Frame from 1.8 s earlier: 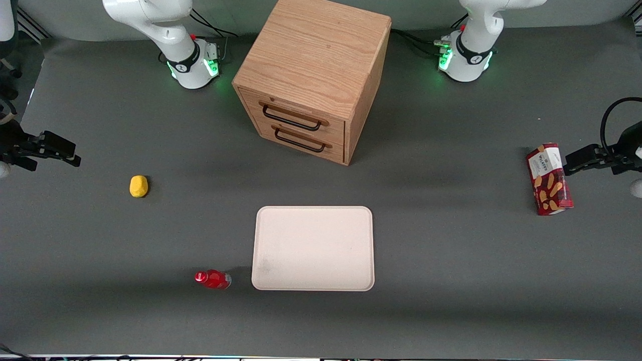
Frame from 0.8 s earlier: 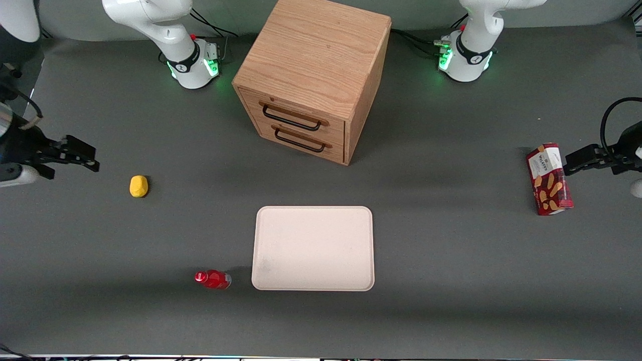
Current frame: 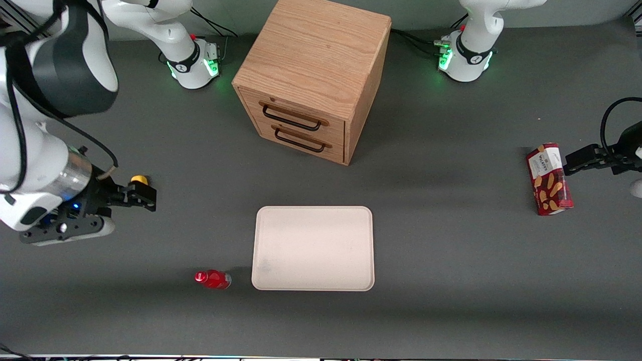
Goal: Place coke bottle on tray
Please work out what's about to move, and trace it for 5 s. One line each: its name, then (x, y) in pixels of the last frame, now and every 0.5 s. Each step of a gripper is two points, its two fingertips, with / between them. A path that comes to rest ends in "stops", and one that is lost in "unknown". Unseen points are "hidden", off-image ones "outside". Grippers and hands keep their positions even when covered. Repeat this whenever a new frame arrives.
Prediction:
gripper: (112, 214)/(153, 208) (127, 237)/(166, 231) (139, 241)/(177, 236) (147, 255)/(185, 250) (167, 271)/(202, 266) (178, 277)/(210, 274) (182, 280)/(213, 276) (183, 281)/(214, 278) (188, 281)/(214, 278) (199, 280)/(212, 279) (200, 280)/(211, 279)

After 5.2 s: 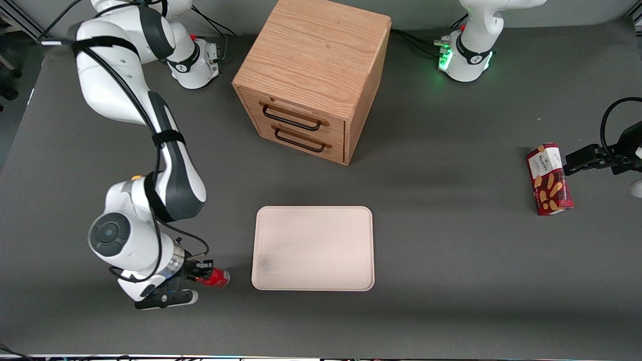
red coke bottle: (212, 276) (189, 248) (156, 196) (180, 193) (205, 190) (230, 187) (246, 218) (255, 238) (263, 242) stops
gripper: (196, 277)/(207, 276) (170, 250)/(182, 249) (129, 193)/(143, 190) (122, 172)/(137, 170) (185, 160)/(198, 159) (208, 179)/(221, 180) (232, 222)/(243, 222) (242, 240)/(252, 241) (250, 244)/(260, 245) (253, 246)/(263, 246) (242, 245)/(271, 247)

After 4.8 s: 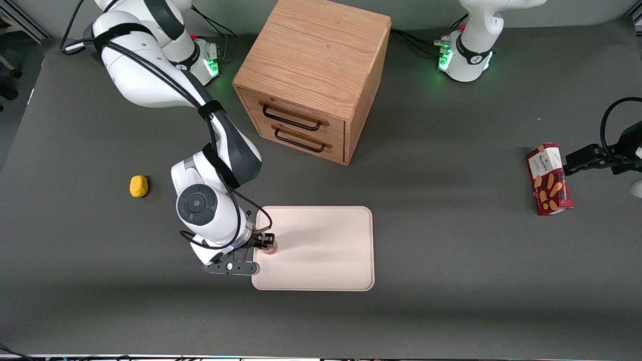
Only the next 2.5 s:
gripper: (247, 245)/(268, 247) (238, 245)/(270, 247) (202, 205)/(239, 207) (140, 163)/(181, 164) (57, 159)/(99, 156) (37, 164)/(78, 161)

